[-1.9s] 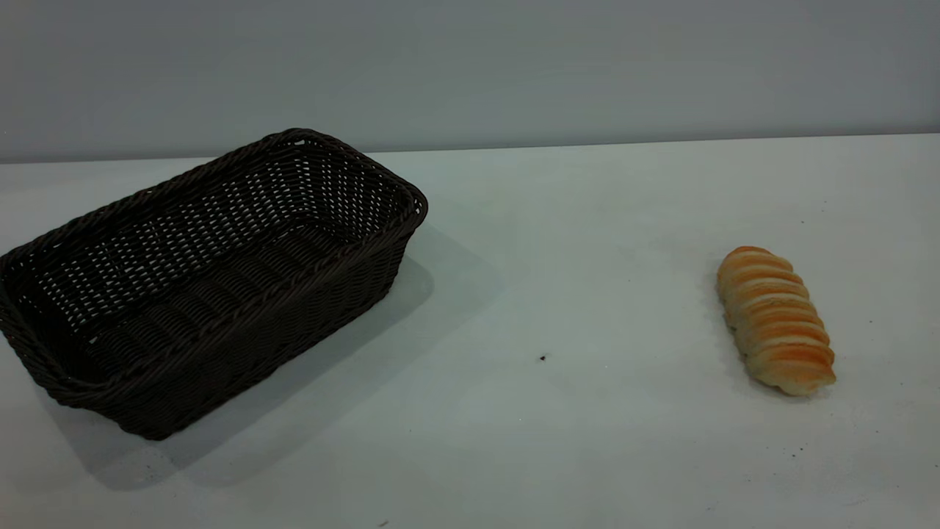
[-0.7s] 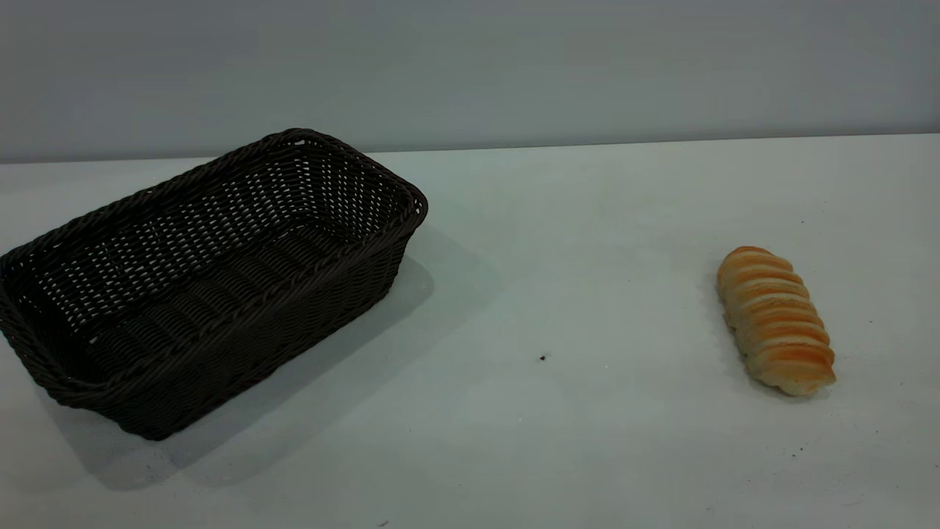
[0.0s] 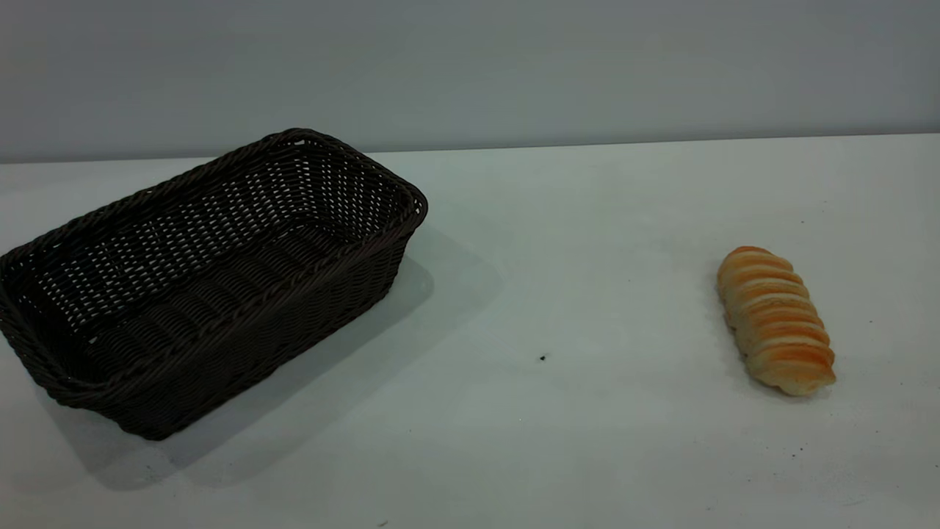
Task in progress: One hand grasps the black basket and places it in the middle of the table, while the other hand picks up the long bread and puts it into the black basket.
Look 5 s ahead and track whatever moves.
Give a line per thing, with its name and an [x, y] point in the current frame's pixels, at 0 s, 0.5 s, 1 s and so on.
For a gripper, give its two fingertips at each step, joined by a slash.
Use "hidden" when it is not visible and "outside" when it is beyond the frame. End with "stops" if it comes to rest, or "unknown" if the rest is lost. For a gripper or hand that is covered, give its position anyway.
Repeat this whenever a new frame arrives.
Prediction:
black wicker basket: [209, 279] [209, 279] [209, 279] [209, 279] [209, 279] [209, 279] [214, 277] [261, 282] [335, 293] [394, 294] [451, 285]
robot's left gripper: outside outside outside outside outside outside/[26, 310] [21, 371]/[93, 344] [72, 351]/[94, 341] [130, 334]/[150, 327] [206, 295]/[221, 289] [278, 301]/[291, 294]

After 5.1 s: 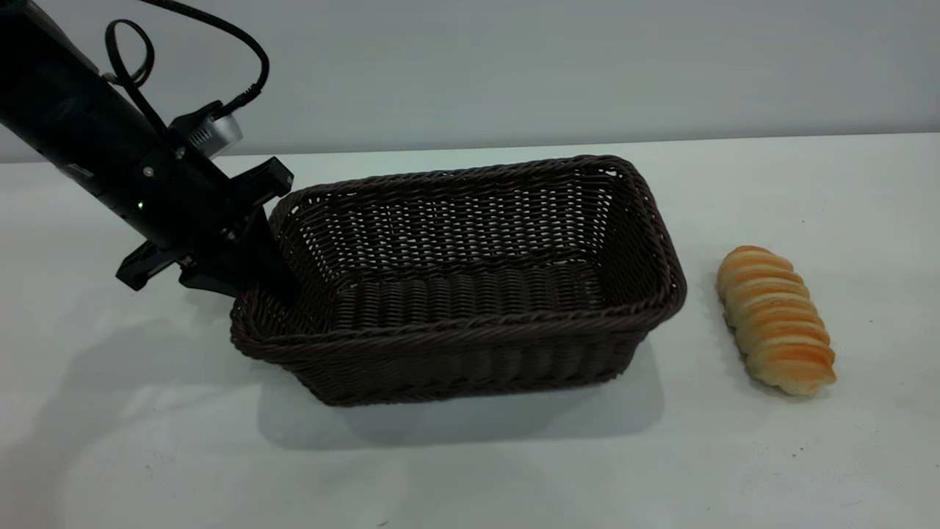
long ridged bread: [775, 320] [775, 320] [775, 320] [775, 320] [775, 320] [775, 320] [779, 320] [792, 296] [698, 220] [600, 154] [578, 214]
robot's left gripper: [284, 301]/[297, 293] [272, 314]/[302, 296] [205, 201]/[259, 181] [135, 86]/[195, 69] [131, 76]/[192, 59] [132, 76]/[193, 58] [140, 72]/[200, 51] stops
robot's right gripper: outside outside outside outside [821, 268]/[902, 262] [752, 295]/[818, 285] [748, 334]/[800, 325] [791, 315]/[796, 314] [747, 122]/[752, 121] [603, 170]/[612, 167] [505, 242]/[550, 218]

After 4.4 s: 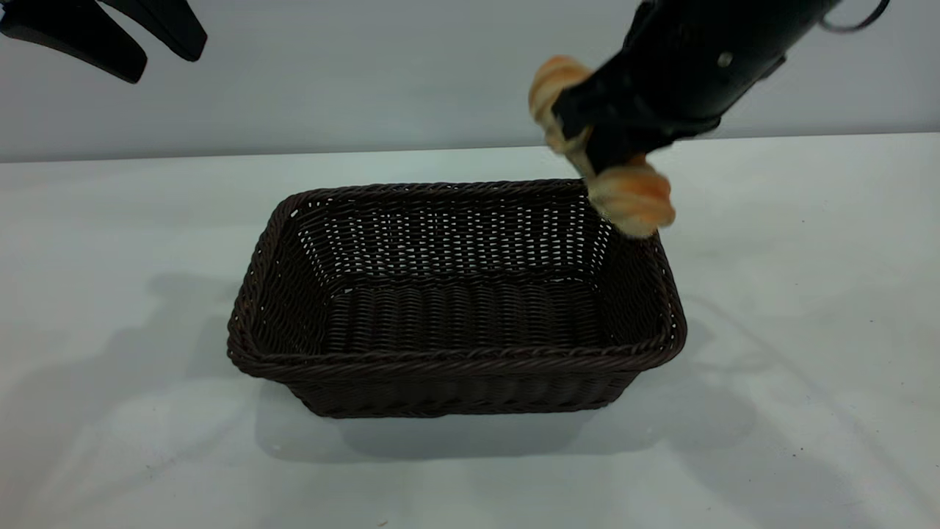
long ridged bread: [602, 147] [581, 207] [559, 267] [542, 314] stops
robot's left gripper: [141, 71]/[201, 50] [141, 67]/[202, 46] [100, 27]/[161, 17] outside outside outside outside outside outside outside outside
robot's right gripper: [605, 156]/[612, 154] [513, 242]/[552, 222] [583, 204]/[634, 182] [745, 123]/[789, 111] outside outside outside outside outside stops

